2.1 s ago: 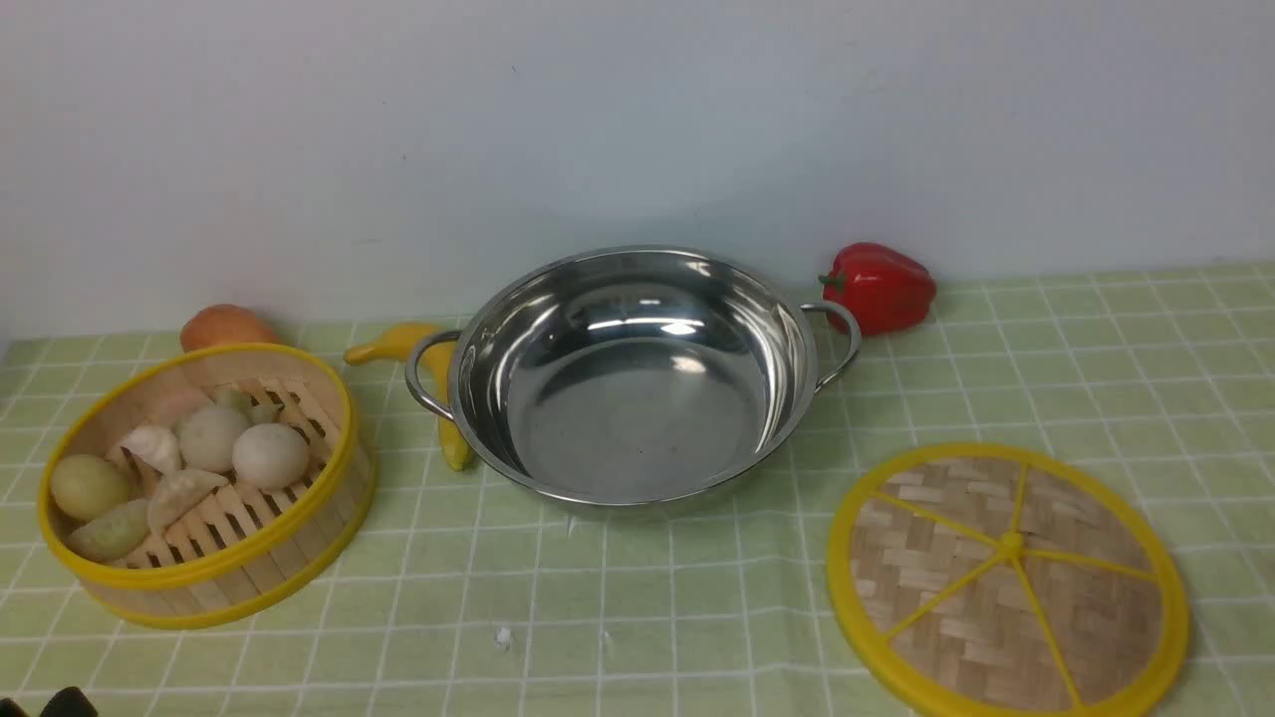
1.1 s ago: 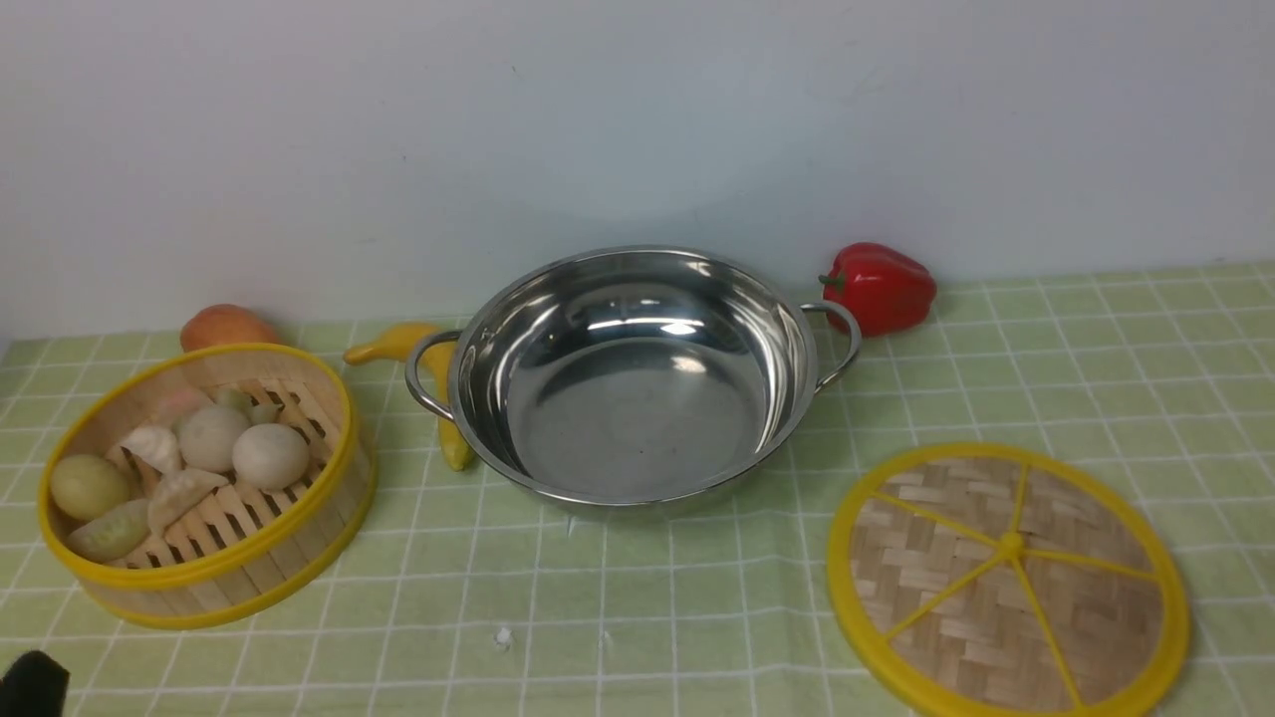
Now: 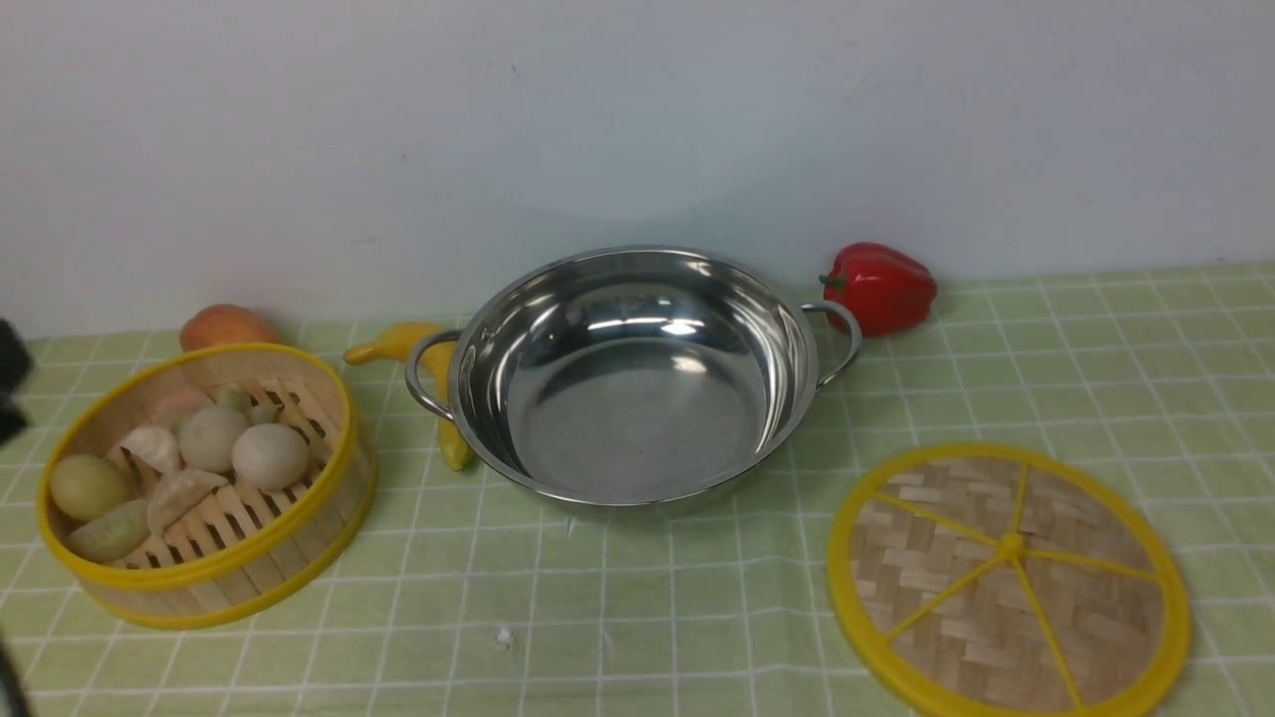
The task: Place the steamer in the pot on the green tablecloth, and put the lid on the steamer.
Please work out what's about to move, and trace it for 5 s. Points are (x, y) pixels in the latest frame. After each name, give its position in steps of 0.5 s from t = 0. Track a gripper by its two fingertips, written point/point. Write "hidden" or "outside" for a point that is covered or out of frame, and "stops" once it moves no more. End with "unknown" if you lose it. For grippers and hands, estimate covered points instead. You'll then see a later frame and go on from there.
bamboo steamer with dumplings: (207, 484) (207, 484) (207, 484) (207, 484) (207, 484) (206, 486) (205, 500) (181, 524) (114, 500) (256, 312) (529, 289)
robot's left gripper: outside/(0, 335) outside/(53, 400) outside/(17, 434) outside/(26, 502) (15, 537)/(61, 521) (10, 558)/(56, 542) (32, 556)/(42, 552) (5, 561)/(17, 557) outside (9, 329)/(23, 325) (391, 266)/(401, 265)
robot's right gripper: outside (1211, 511)/(1263, 513) (1187, 525)/(1236, 521) (1183, 525)/(1232, 521) (1182, 525)/(1230, 521) (1181, 520)/(1230, 517) stops

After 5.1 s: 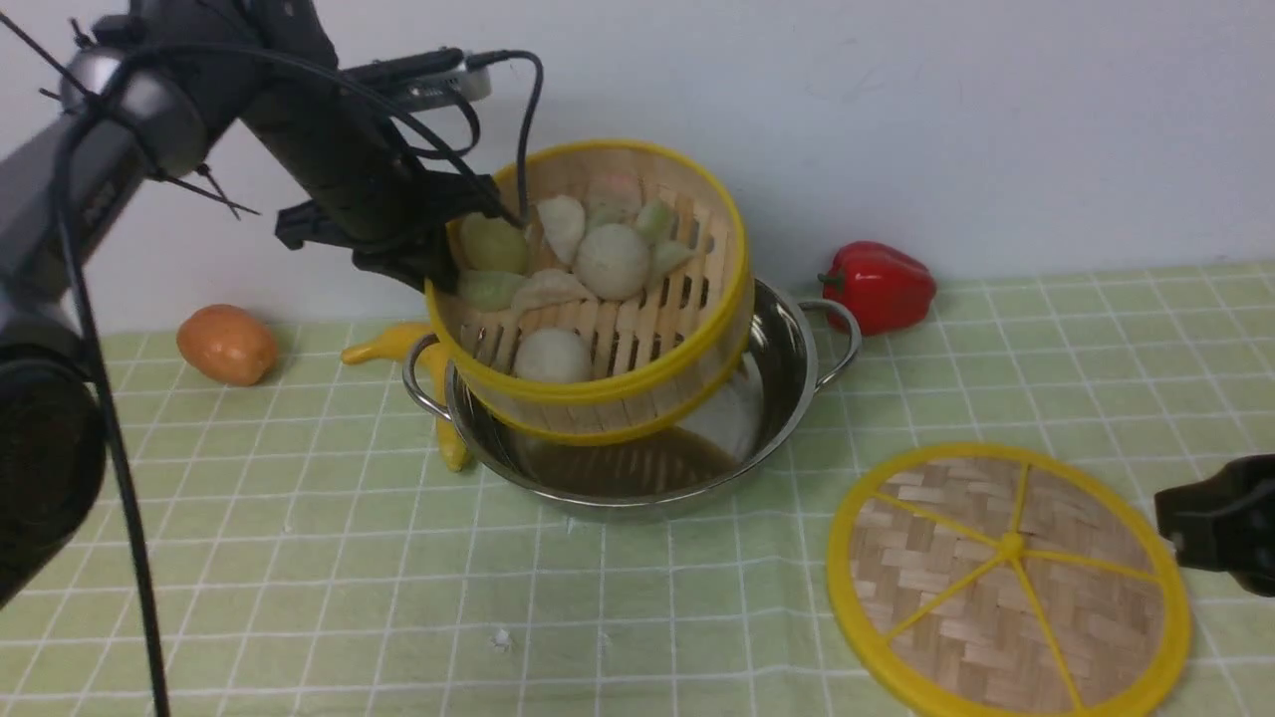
bamboo steamer with dumplings: (590, 293) (626, 353) (626, 372) stops
woven lid with yellow rim: (1008, 584) (1008, 584) (1008, 584) (1008, 584) (1008, 584) (1008, 584) (1008, 584) (1008, 583) (955, 413) (767, 312) (654, 328)
robot's left gripper: (439, 281)/(449, 279) (488, 355)/(497, 354) (487, 349)/(513, 346) (445, 198)/(505, 190) outside (114, 448)/(114, 448) (72, 635)/(73, 635) (83, 649)/(83, 649) (84, 651)/(84, 651) (87, 662)/(87, 662) (87, 666)/(87, 666)
robot's right gripper: (1178, 514)/(1227, 511) (1179, 515)/(1227, 511) (1179, 516)/(1227, 513) (1097, 503)/(1139, 504) (954, 521)/(991, 510) (990, 505)/(1031, 492) (999, 549)/(1039, 535) (990, 557)/(1027, 543) (1042, 422)/(1070, 413) (740, 255)/(764, 249) (638, 274)/(659, 268)

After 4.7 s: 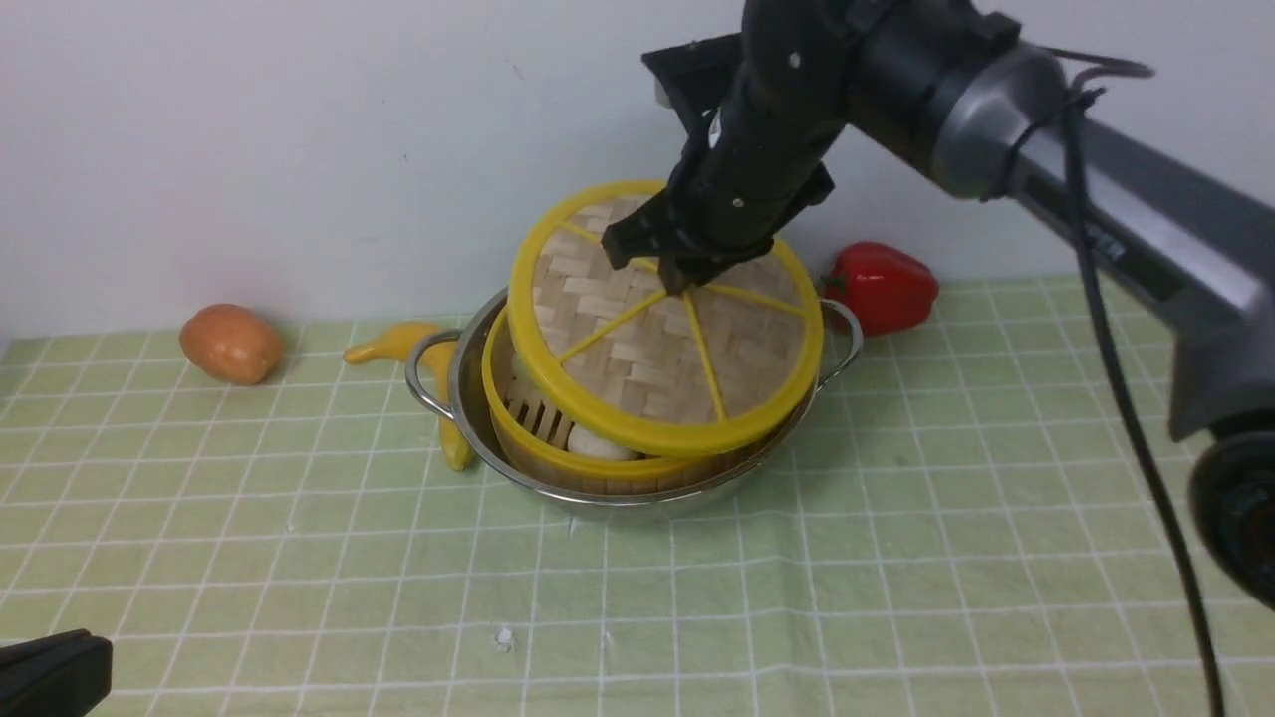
woven lid with yellow rim: (665, 319) (647, 334) (632, 347) (632, 351) (632, 354) (626, 347) (619, 338) (612, 329) (635, 294) (637, 329) (635, 347)
robot's right gripper: (678, 278)/(700, 272) (639, 291)/(659, 285) (627, 309)/(646, 302) (621, 318)/(639, 310) (619, 319)/(637, 311) (614, 289)/(633, 281) (610, 295)/(629, 288) (614, 289)/(633, 281) (646, 234)/(666, 229) (643, 285)/(663, 280) (634, 304)/(653, 298)

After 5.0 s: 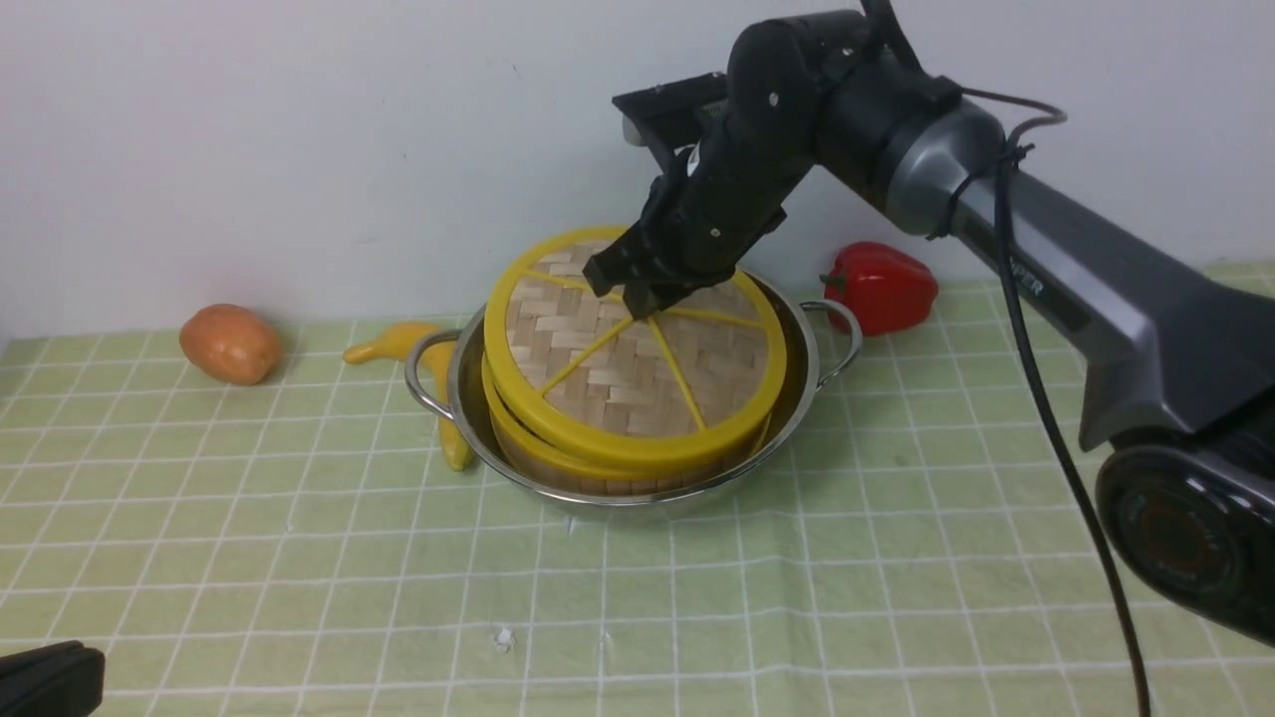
woven lid with yellow rim: (635, 347) (634, 354) (630, 356) (629, 355) (628, 354) (626, 352) (615, 345) (605, 344) (615, 355) (626, 361) (626, 361)
robot's right gripper: (634, 304)/(653, 298) (626, 312)/(644, 306) (619, 312)/(637, 305) (617, 313)/(635, 306) (616, 310)/(634, 303) (615, 314)/(633, 308) (611, 301)/(629, 294) (603, 298)/(622, 292) (600, 311)/(618, 305) (618, 316)/(637, 309) (610, 315)/(634, 307)

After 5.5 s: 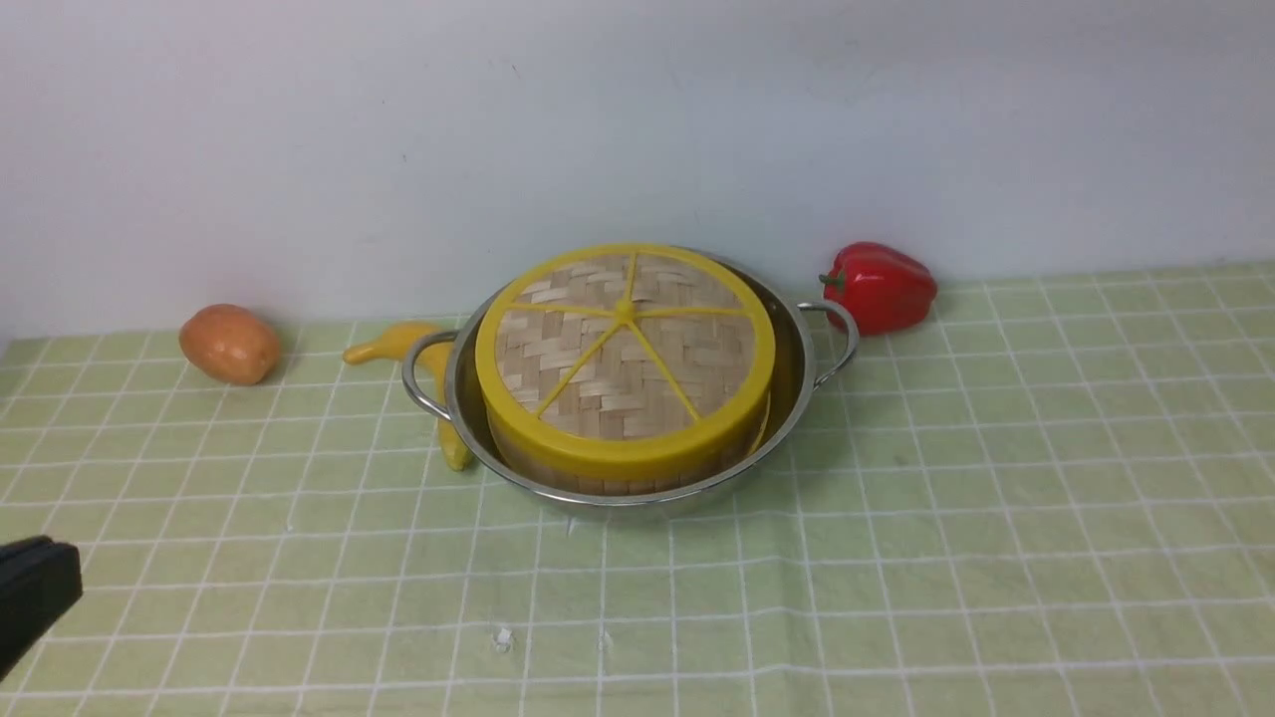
robot's left gripper: (51, 574)/(60, 577) (31, 523)/(46, 528) (33, 522)/(50, 528) (30, 520)/(55, 530) (27, 519)/(59, 531) (24, 519)/(63, 534) outside (81, 712)/outside outside stops
robot's right gripper: outside outside (1209, 453)/(1210, 453) (1239, 434)/(1244, 432) outside outside outside outside outside stops

